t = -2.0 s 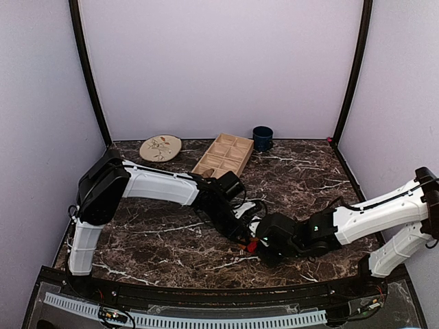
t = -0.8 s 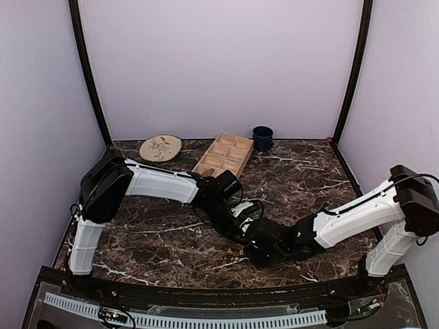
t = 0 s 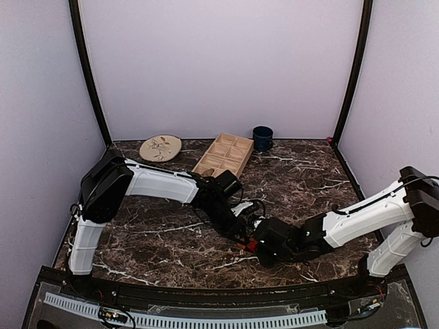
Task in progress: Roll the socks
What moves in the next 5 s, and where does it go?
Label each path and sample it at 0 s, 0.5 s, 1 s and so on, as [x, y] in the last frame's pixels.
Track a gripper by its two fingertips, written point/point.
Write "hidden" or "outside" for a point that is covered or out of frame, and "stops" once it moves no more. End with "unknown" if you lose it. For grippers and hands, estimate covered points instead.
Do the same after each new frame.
red, orange and black argyle sock: [250, 245] [252, 245] [252, 246] [251, 247] [251, 247] [252, 249] [260, 251] [269, 253] [271, 250] [237, 240] [227, 246]
left gripper: [241, 243]/[248, 240] [242, 244]/[248, 240] [242, 244]/[248, 240] [242, 245]/[249, 241] [243, 246]/[249, 241] [242, 243]/[248, 239] [238, 234]/[243, 231] [236, 233]/[241, 230] [236, 245]/[242, 241] [222, 243]/[228, 237] [210, 239]/[216, 233]
right gripper: [254, 252]/[257, 242] [256, 252]/[259, 242] [253, 253]/[256, 242] [252, 253]/[255, 243] [251, 254]/[254, 245] [252, 256]/[256, 246] [260, 258]/[264, 247] [269, 260]/[274, 248] [272, 257]/[277, 246] [238, 247]/[243, 237] [229, 252]/[233, 242]

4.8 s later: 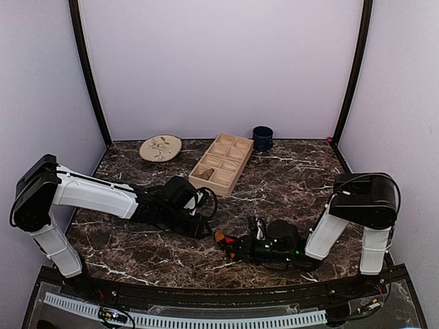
red, orange and black argyle sock: [226, 244] [230, 250] [230, 254] [232, 256] [233, 257] [234, 258] [236, 257] [239, 254] [244, 254] [249, 255] [252, 256]
left gripper: [206, 237]/[212, 232] [215, 241]/[221, 236] [221, 251]/[226, 245] [224, 252]/[229, 247] [226, 253]/[231, 247] [228, 253]/[233, 247] [231, 251]/[236, 246] [234, 251]/[240, 245] [239, 252]/[244, 247] [243, 254]/[248, 249] [244, 255]/[250, 249]
right gripper: [227, 250]/[232, 239] [232, 256]/[236, 246] [233, 257]/[237, 248] [235, 260]/[238, 250] [236, 262]/[239, 252] [236, 263]/[238, 252] [236, 262]/[238, 251] [239, 260]/[240, 250] [245, 260]/[245, 249] [251, 260]/[251, 250] [254, 260]/[253, 250]

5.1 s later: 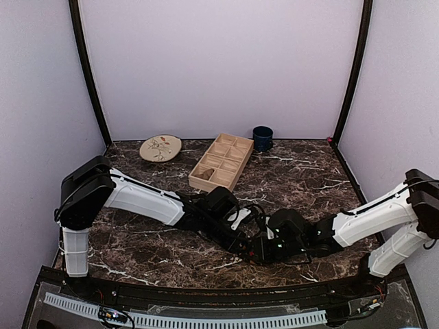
red, orange and black argyle sock: [252, 256] [255, 263] [254, 268] [253, 271] [253, 273] hidden hidden hidden hidden hidden hidden
left gripper: [245, 255]/[250, 249] [244, 258]/[250, 253] [242, 263]/[249, 259] [243, 266]/[249, 261] [242, 268]/[249, 263] [238, 267]/[245, 263] stops
right gripper: [254, 260]/[254, 250] [257, 256]/[255, 243] [257, 255]/[257, 241] [254, 268]/[254, 256] [249, 279]/[250, 268] [239, 281]/[241, 271] [236, 279]/[239, 269] [236, 278]/[239, 268] stops

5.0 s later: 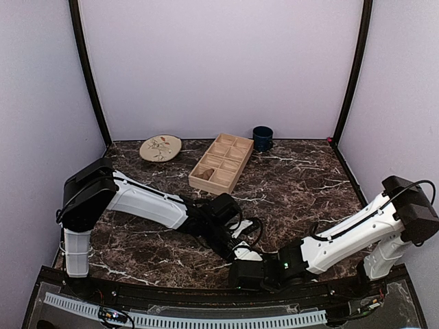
red, orange and black argyle sock: hidden hidden [240, 268] [238, 270] [233, 227] [228, 179] [221, 176] stops
left gripper: [236, 266]/[243, 261] [234, 254]/[240, 249] [230, 242]/[235, 237] [210, 233]/[216, 228] [200, 224]/[205, 219] [190, 216]/[195, 211] [186, 214]/[191, 209] stops
right gripper: [233, 277]/[237, 267] [236, 276]/[237, 265] [239, 276]/[237, 264] [240, 277]/[236, 265] [236, 234]/[230, 223] [231, 185]/[224, 175] [224, 180]/[216, 172] [223, 182]/[216, 176] [223, 183]/[216, 178] [223, 183]/[217, 178] [226, 171]/[219, 169]

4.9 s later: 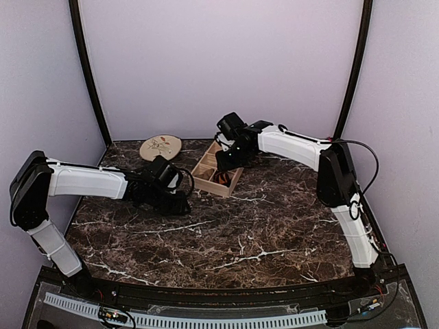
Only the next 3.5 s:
left gripper: [187, 214]/[191, 209] [187, 214]/[191, 209] [187, 214]/[191, 209] [188, 214]/[192, 209] [187, 214]/[192, 209] [173, 190]/[176, 183] [151, 170]/[153, 158] [144, 178]/[144, 161]
right gripper: [226, 171]/[219, 169] [227, 171]/[220, 169] [226, 178]/[219, 174] [226, 182]/[219, 178] [224, 182]/[218, 178] [246, 165]/[241, 157] [285, 163]/[285, 146] [291, 170]/[291, 153]

